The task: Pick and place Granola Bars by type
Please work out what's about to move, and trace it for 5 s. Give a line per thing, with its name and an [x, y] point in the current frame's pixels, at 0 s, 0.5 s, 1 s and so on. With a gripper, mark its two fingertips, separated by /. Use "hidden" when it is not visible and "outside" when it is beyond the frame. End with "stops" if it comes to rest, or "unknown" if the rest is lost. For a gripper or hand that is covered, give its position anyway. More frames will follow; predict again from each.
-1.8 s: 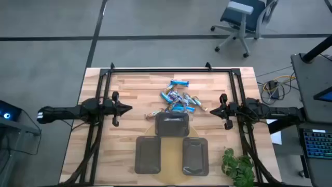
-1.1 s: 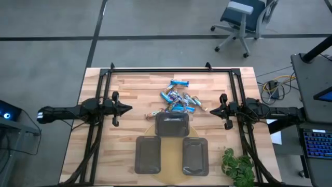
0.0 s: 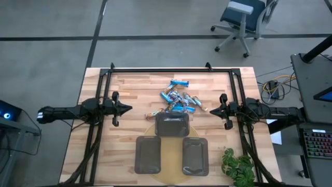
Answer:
robot's left gripper: [134, 109]/[134, 109] [134, 109]/[134, 109] [134, 109]/[134, 109] [134, 109]/[134, 109] [134, 107]/[134, 107] [132, 103]/[132, 103] [130, 99]/[130, 99] [111, 89]/[111, 89] [103, 74]/[103, 74] [110, 68]/[110, 68] [122, 67]/[122, 67]
robot's right gripper: [209, 112]/[209, 112] [209, 112]/[209, 112] [209, 112]/[209, 112] [209, 112]/[209, 112] [209, 112]/[209, 112] [212, 109]/[212, 109] [219, 101]/[219, 101] [230, 91]/[230, 91] [245, 73]/[245, 73] [238, 63]/[238, 63] [232, 64]/[232, 64]

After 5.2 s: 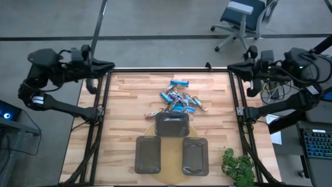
robot's left gripper: [127, 68]/[127, 68] [134, 73]/[134, 73] [143, 77]/[143, 77] [142, 83]/[142, 83] [141, 84]/[141, 84] [140, 83]/[141, 87] [139, 85]/[142, 94] [131, 89]/[134, 97] [134, 96]/[136, 103] [139, 103]/[141, 110] [141, 107]/[143, 114]
robot's right gripper: [225, 68]/[225, 67] [213, 72]/[213, 72] [203, 78]/[203, 78] [196, 86]/[196, 86] [194, 88]/[194, 88] stops

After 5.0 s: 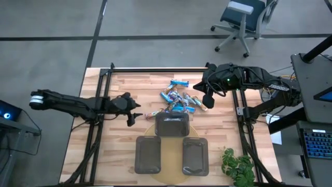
red and green granola bar: [154, 114] [154, 114] [154, 114] [154, 114] [154, 114] [155, 115] [155, 114] [152, 106] [152, 105] [151, 111] [150, 123]
robot's left gripper: [141, 107]/[143, 114] [146, 109]/[147, 116] [151, 112]/[152, 119] [152, 114]/[153, 120] [152, 114]/[153, 120] [152, 115]/[152, 118] [151, 115]/[151, 116] [147, 104]/[148, 106] [148, 102]/[148, 103] [152, 114]/[152, 116] [149, 136]/[149, 137]

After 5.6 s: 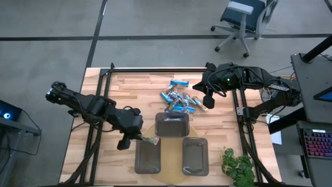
red and green granola bar: [149, 139] [151, 144] [150, 144] [149, 144] [150, 145] [150, 148] stops
robot's left gripper: [142, 137]/[142, 139] [144, 143]/[144, 144] [145, 144]/[145, 146] [144, 145]/[144, 146] [144, 145]/[144, 146] [144, 144]/[145, 147] [144, 145]/[145, 149] [153, 134]/[153, 134] [153, 111]/[153, 111] [146, 96]/[146, 96] [143, 89]/[143, 89]
robot's right gripper: [193, 88]/[193, 88] [193, 88]/[193, 88] [193, 88]/[193, 88] [193, 88]/[193, 88] [193, 88]/[193, 88] [193, 88]/[193, 88] [193, 88]/[193, 88] [193, 88]/[193, 88] [193, 88]/[193, 88] [193, 86]/[193, 86] [195, 73]/[195, 73]

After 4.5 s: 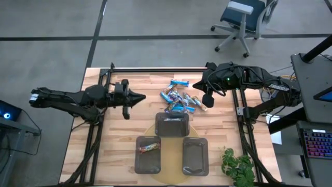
robot's left gripper: [146, 96]/[146, 96] [143, 89]/[143, 89] [140, 85]/[140, 85] [140, 87]/[140, 87] [140, 87]/[140, 87] [140, 87]/[140, 87] [140, 87]/[140, 87] stops
robot's right gripper: [193, 86]/[193, 86] [195, 73]/[195, 73] [189, 78]/[190, 77] [186, 87]/[190, 82] [184, 92]/[188, 87] [185, 95]/[189, 90] [185, 98]/[188, 93] [185, 98]/[188, 94] [185, 99]/[189, 94] [188, 99]/[189, 97] [188, 98]/[188, 97]

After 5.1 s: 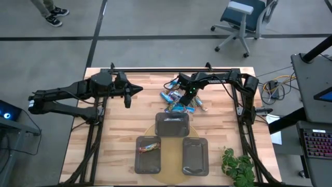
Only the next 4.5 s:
blue and white granola bar: [191, 100] [190, 99] [185, 92] [178, 87] [168, 91] [163, 105] [159, 119] [157, 121] [154, 127] [150, 135]
robot's left gripper: [143, 88]/[143, 88] [143, 88]/[143, 88] [141, 87]/[141, 87] [131, 89]/[131, 89] [125, 87]/[125, 87] stops
robot's right gripper: [188, 98]/[188, 97] [187, 96]/[188, 95] [183, 89]/[184, 88] [173, 83]/[173, 82] [165, 88]/[164, 87] [159, 102]/[159, 102] [154, 116]/[154, 115] [152, 119]/[152, 119] [152, 125]/[151, 124] [145, 133]/[145, 133]

